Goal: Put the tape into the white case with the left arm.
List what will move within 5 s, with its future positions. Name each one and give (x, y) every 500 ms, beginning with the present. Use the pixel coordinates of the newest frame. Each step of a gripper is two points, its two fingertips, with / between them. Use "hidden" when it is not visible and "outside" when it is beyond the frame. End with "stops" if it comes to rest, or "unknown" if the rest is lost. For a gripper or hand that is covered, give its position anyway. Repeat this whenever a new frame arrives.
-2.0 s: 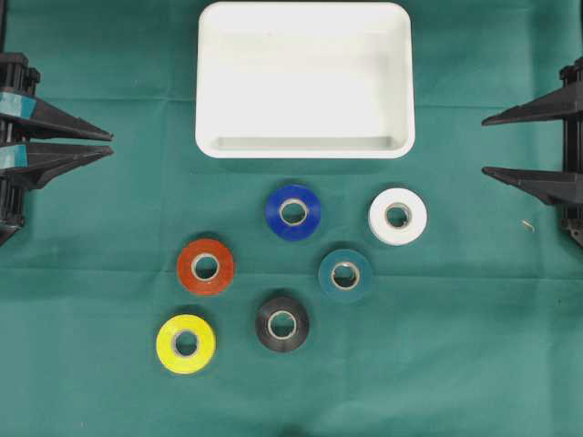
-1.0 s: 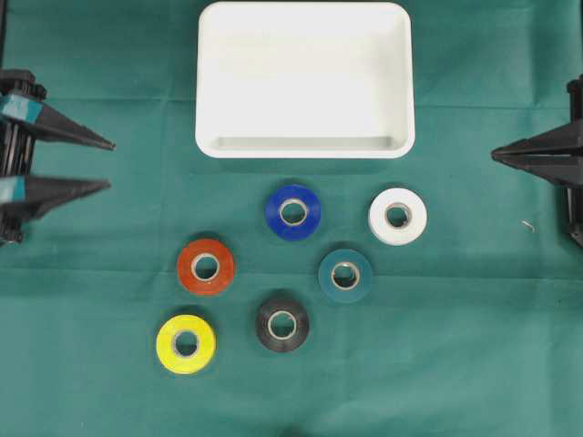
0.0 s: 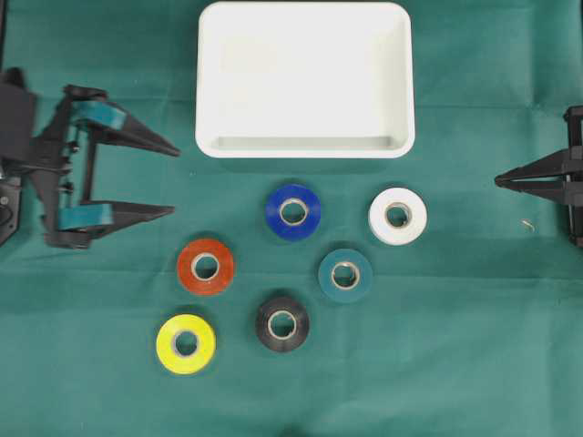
robot's left gripper: (175, 146)/(167, 220) (216, 162)/(209, 230) (222, 164)/(216, 232) (237, 213)/(224, 279) (261, 252)/(242, 318) (269, 258)/(253, 321) (286, 267)/(271, 326) (297, 273)/(282, 330) (298, 276)/(284, 332) (296, 285)/(286, 325) (292, 296)/(288, 313)

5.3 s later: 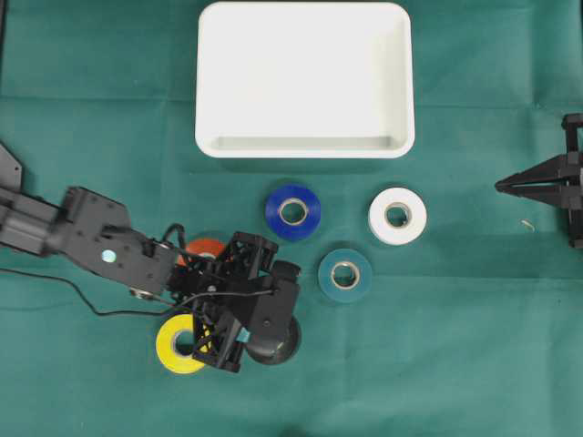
black tape roll: (272, 337) (296, 285) (320, 224) (346, 149) (354, 118) (358, 116) stops
robot's left gripper: (287, 314)/(282, 330) (293, 290)/(288, 307) (337, 196)/(334, 212) (359, 112)/(360, 128) (357, 78)/(360, 117) (358, 71)/(362, 132) (341, 106)/(338, 169) (292, 148)/(287, 214) (250, 156)/(245, 224) (242, 158)/(237, 226) (248, 159)/(244, 228)

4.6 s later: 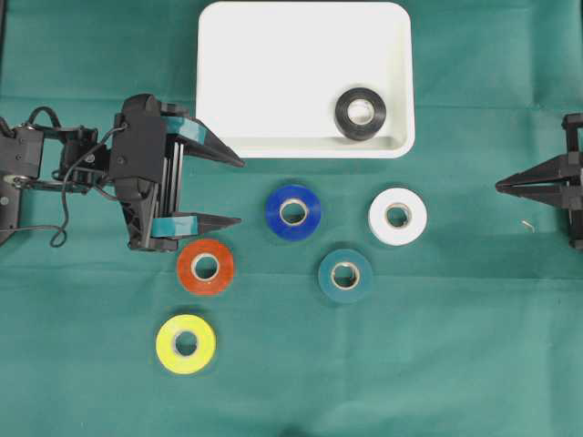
white tape roll: (397, 217) (397, 217) (397, 217) (397, 217) (397, 217) (397, 217) (397, 217) (397, 217) (396, 217) hidden (379, 183)
robot's left gripper: (241, 158)/(237, 227) (258, 160)/(253, 229) (319, 173)/(316, 239) (360, 197)/(355, 261) (387, 205)/(382, 267) (402, 211)/(397, 272) (404, 206)/(401, 264) (401, 209)/(398, 265) (398, 226)/(397, 244) (396, 236)/(395, 254) (389, 227)/(387, 245)

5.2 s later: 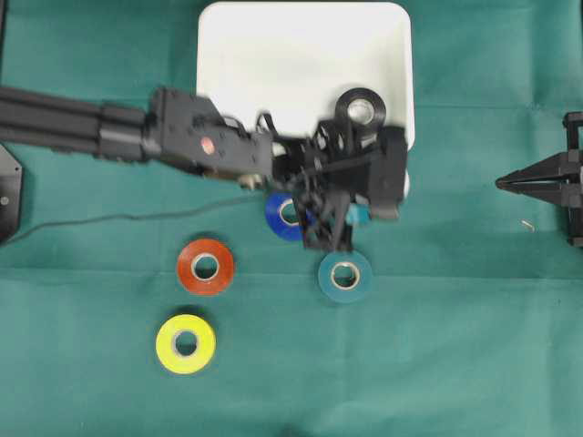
white tape roll: (379, 183) (358, 93) (359, 76) (360, 63) stops
robot's left gripper: (383, 197)/(382, 215) (360, 107)/(361, 125) (358, 67)/(359, 85) (359, 57)/(361, 93) (356, 48)/(359, 106) (330, 73)/(329, 132) (291, 123)/(284, 185) (236, 137)/(232, 200) (217, 152)/(213, 215) (209, 168)/(203, 229) (193, 200)/(184, 259)

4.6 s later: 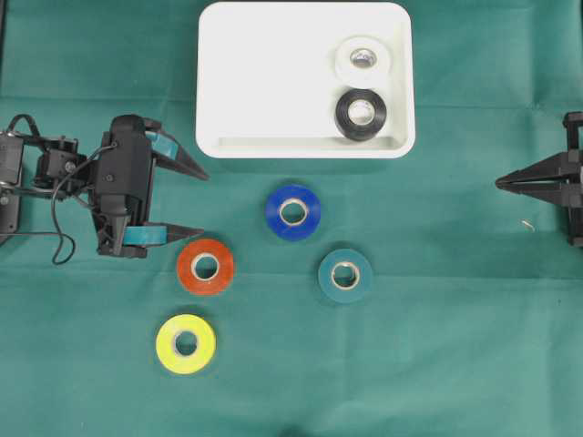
red tape roll: (205, 267) (205, 267) (205, 267) (205, 267) (205, 266) (204, 263) (198, 255) (208, 213) (231, 137) (241, 101) (244, 98)
robot's left gripper: (206, 174)/(199, 235) (195, 203)/(185, 262) (215, 221)/(205, 276) (220, 224)/(211, 278) (217, 240)/(214, 261) (213, 242)/(210, 258) (207, 234)/(204, 252) (216, 183)/(215, 201) (237, 107)/(238, 124) (245, 68)/(247, 84) (239, 57)/(243, 101)

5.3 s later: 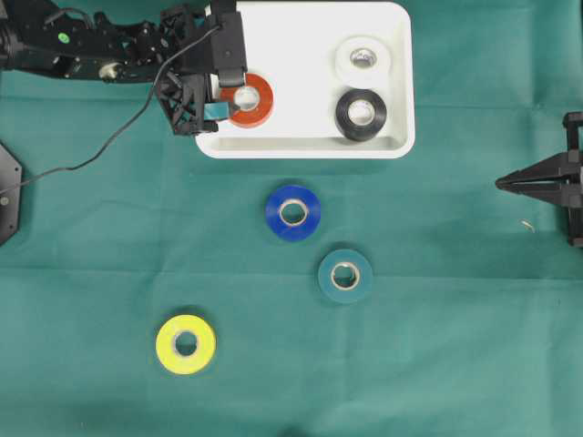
robot's left gripper: (233, 54)/(239, 112) (231, 82)/(232, 144) (185, 107)/(188, 173) (152, 147)/(146, 217) (119, 144)/(112, 215) (156, 157)/(148, 225) (205, 176)/(196, 241) (253, 186)/(245, 249) (283, 197)/(276, 257) (297, 202)/(290, 260) (302, 207)/(294, 264)

